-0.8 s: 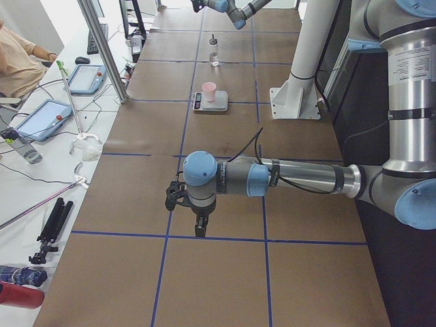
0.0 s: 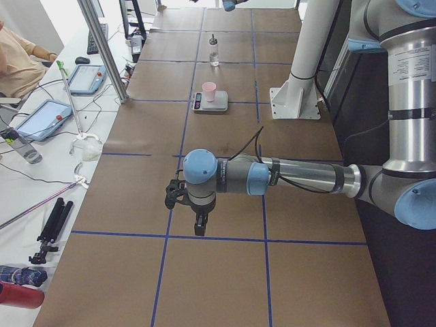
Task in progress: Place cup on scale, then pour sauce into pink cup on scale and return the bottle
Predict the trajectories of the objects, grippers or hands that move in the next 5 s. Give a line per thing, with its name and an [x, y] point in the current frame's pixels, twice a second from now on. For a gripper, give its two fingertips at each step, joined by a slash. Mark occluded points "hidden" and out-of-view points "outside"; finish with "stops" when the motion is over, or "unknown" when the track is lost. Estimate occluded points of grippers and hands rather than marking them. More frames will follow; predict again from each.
right gripper (far arm): outside [196, 9]/[196, 8] [206, 8]/[206, 8] [214, 9]/[214, 8] [218, 9]/[218, 9] stops

